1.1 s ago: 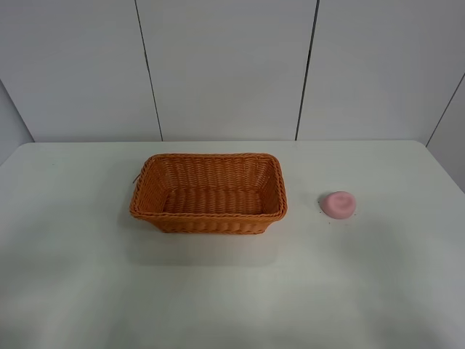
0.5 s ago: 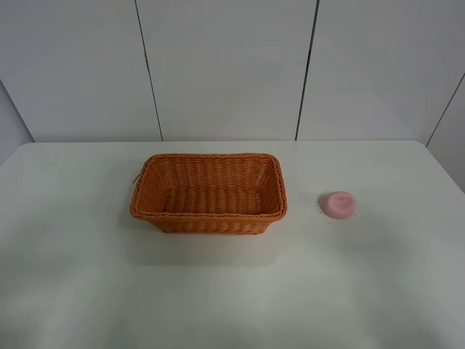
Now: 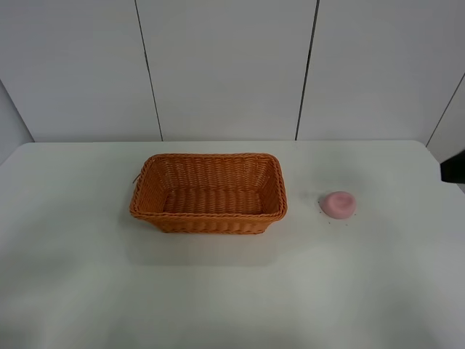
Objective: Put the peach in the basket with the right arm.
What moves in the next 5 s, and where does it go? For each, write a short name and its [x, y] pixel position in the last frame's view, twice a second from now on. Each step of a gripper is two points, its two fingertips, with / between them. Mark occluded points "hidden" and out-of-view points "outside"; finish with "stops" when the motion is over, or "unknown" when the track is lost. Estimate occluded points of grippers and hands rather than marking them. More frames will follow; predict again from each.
pink peach: [339, 205] [339, 205] [339, 205] [339, 205] [339, 205] [342, 187] [348, 155] [336, 129] [259, 145] [219, 177] [221, 198]
black robot gripper: [442, 181]/[464, 183] [364, 171]/[420, 172] [332, 185]/[378, 184] [322, 198]/[365, 196] [322, 209]/[356, 205] [337, 190]/[350, 184] [343, 158]/[355, 151] [331, 133]/[344, 124] [255, 148]/[265, 138] [213, 178]/[226, 169] [202, 194]/[237, 177]

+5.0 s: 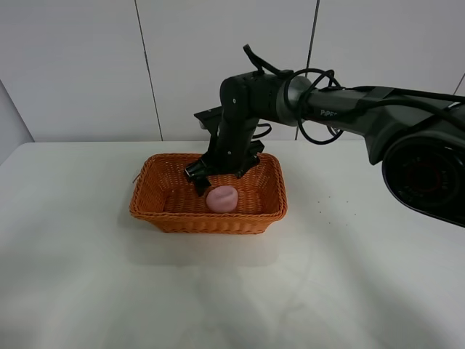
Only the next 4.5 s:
black robot gripper: [201, 196]/[238, 178] [195, 149]/[238, 134] [250, 116]/[293, 107] [322, 103]/[365, 101] [361, 127]/[413, 128] [390, 168]/[455, 170] [436, 280]/[464, 285] outside outside outside

